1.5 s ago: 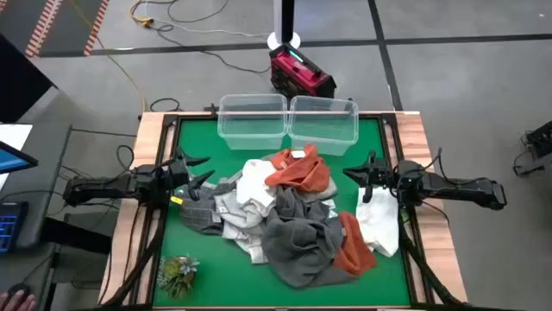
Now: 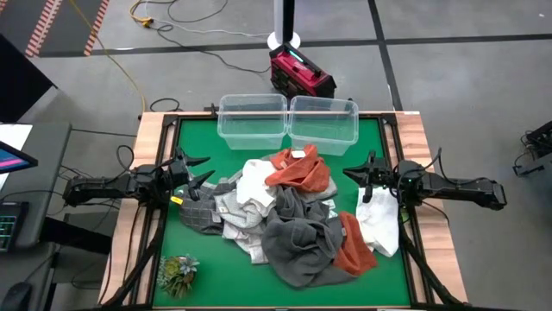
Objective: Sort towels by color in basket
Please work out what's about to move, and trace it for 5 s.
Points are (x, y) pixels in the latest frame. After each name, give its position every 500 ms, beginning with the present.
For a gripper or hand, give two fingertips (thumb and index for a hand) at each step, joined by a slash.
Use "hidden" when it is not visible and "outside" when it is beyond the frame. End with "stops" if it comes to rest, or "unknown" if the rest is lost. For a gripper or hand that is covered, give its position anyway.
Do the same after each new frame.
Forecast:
orange towel: (299, 169) (299, 169) (299, 169) (299, 169) (299, 169) (299, 169) (295, 170) (299, 153) (316, 113) (320, 92) (321, 110)
robot's left gripper: (212, 160)/(216, 172) (212, 161)/(216, 172) (214, 164)/(215, 172) (213, 163)/(215, 169) (209, 158)/(209, 166) (218, 159)/(221, 169) (223, 161)/(226, 171) stops
robot's right gripper: (343, 172)/(343, 169) (343, 172)/(343, 169) (343, 172)/(343, 170) (345, 174)/(345, 172) (329, 171)/(330, 165) (303, 176)/(304, 158) (297, 180)/(297, 172) (296, 152)/(296, 152) (328, 88)/(329, 87) (336, 69)/(337, 69) (337, 90)/(337, 89)

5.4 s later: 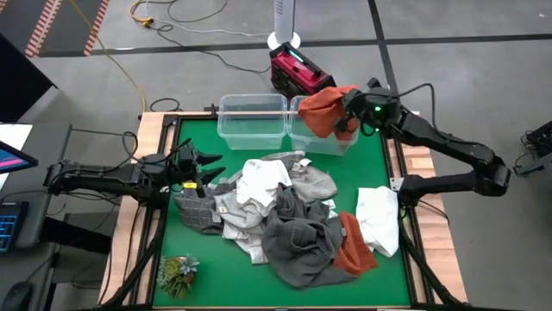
orange towel: (328, 112) (317, 126) (321, 125) (319, 131) stops
robot's left gripper: (223, 157)/(226, 167) (223, 157)/(226, 167) (223, 158)/(226, 167) (223, 157)/(226, 167) (223, 159)/(226, 169) (224, 161)/(226, 171) (227, 194)/(222, 207) (225, 201)/(224, 213) (218, 210)/(216, 223) (213, 218)/(212, 231) (214, 216)/(213, 229)
robot's right gripper: (337, 94)/(338, 94) (322, 108)/(322, 108) (337, 111)/(338, 110) (315, 124)/(315, 124) (312, 124)/(317, 120) (312, 119)/(318, 110) (305, 179)/(305, 166) (324, 208)/(326, 195) (313, 230)/(314, 216) (323, 242)/(325, 228) (347, 246)/(350, 234)

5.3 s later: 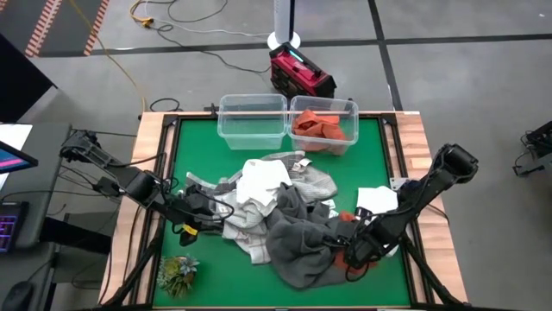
dark gray towel: (307, 250) (298, 251) (298, 250) (299, 250) (299, 252) (298, 250) (302, 192) (338, 113) (325, 83) (334, 78) (320, 103)
orange towel: (349, 244) (333, 242) (330, 239) (339, 242) stops
robot's left gripper: (214, 216)/(213, 229) (217, 217)/(216, 230) (219, 214)/(218, 227) (219, 214)/(218, 227) (220, 211)/(220, 224) (220, 212)/(220, 225) (230, 191)/(231, 206) (229, 177)/(231, 191) (218, 159)/(222, 173) (207, 149)/(211, 163) (207, 148)/(211, 162)
robot's right gripper: (345, 243)/(348, 235) (319, 242)/(319, 240) (316, 218)/(316, 217) (324, 224)/(326, 207) (298, 246)/(297, 227) (297, 235)/(297, 234) (320, 149)/(320, 148) (361, 63)/(362, 62) (336, 46)/(337, 45) (352, 26)/(354, 25) (298, 77)/(298, 76)

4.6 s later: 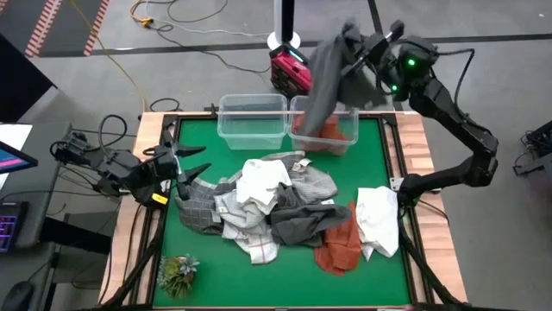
dark gray towel: (338, 78) (316, 110) (318, 118) (319, 123) (320, 124) (319, 125) (318, 125) (317, 124) stops
hand on the right: outside outside outside outside outside (331, 309)/(333, 293) (339, 309)/(341, 290) (333, 309)/(333, 287) outside outside (321, 305)/(316, 281)
robot's left gripper: (207, 149)/(211, 163) (207, 149)/(211, 163) (207, 150)/(211, 164) (208, 150)/(212, 164) (209, 152)/(214, 166) (209, 154)/(214, 167) (209, 157)/(213, 170) (210, 159)/(214, 172) (210, 161)/(213, 175) (210, 161)/(214, 174) (210, 168)/(213, 180)
robot's right gripper: (346, 35)/(347, 34) (295, 81)/(295, 80) (334, 118)/(334, 117) (322, 126)/(324, 122) (324, 115)/(327, 101) (303, 134)/(305, 122) (307, 129)/(309, 116) (298, 113)/(301, 100) (293, 115)/(293, 115) (301, 109)/(301, 103) (288, 116)/(284, 103)

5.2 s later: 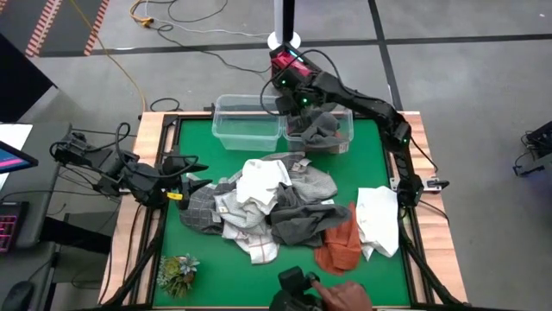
hand on the right: (319, 304)/(313, 282) (320, 307)/(314, 285) (319, 306)/(314, 283) (318, 304)/(314, 281) (337, 308)/(338, 297) outside outside outside (333, 309)/(336, 299) outside outside
robot's left gripper: (209, 168)/(212, 180) (209, 169)/(212, 181) (209, 169)/(212, 181) (209, 170)/(212, 182) (209, 170)/(212, 182) (209, 170)/(212, 182) (211, 171)/(214, 183) (216, 174)/(219, 187) (214, 169)/(218, 182) (217, 169)/(220, 181) (224, 175)/(227, 188)
robot's right gripper: (289, 111)/(287, 104) (288, 108)/(287, 105) (291, 113)/(287, 101) (290, 106)/(290, 105) (302, 114)/(302, 114) (330, 127)/(330, 127) (320, 136)/(322, 132) (316, 113)/(320, 104) (309, 131)/(312, 124) (312, 118)/(315, 112) (301, 124)/(305, 114)

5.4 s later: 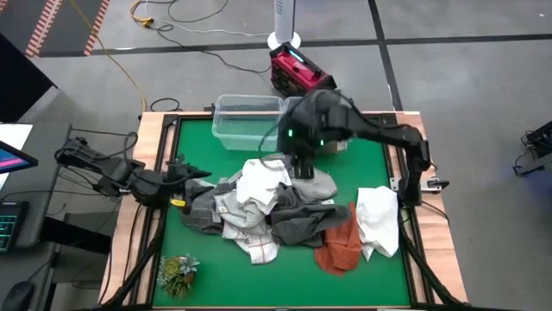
dark gray towel: (304, 220) (304, 220) (303, 221) (301, 217) (312, 194) (317, 179) (317, 176) (316, 176) (316, 178) (319, 160) (321, 143)
robot's left gripper: (213, 176)/(215, 188) (213, 190)/(215, 202) (217, 190)/(219, 202) (217, 184)/(220, 195) (217, 184)/(220, 195) (217, 184)/(220, 195) (217, 184)/(220, 195) (217, 184)/(220, 195) (220, 177)/(223, 189) (225, 174)/(228, 186) (230, 167)/(233, 180)
robot's right gripper: (289, 164)/(288, 151) (297, 202)/(296, 189) (307, 222)/(307, 209) (296, 225)/(296, 218) (319, 179)/(320, 179) (335, 141)/(335, 141) (333, 135)/(334, 134) (327, 145)/(327, 144) (329, 148)/(329, 147) (329, 127)/(329, 127) (373, 31)/(374, 31)

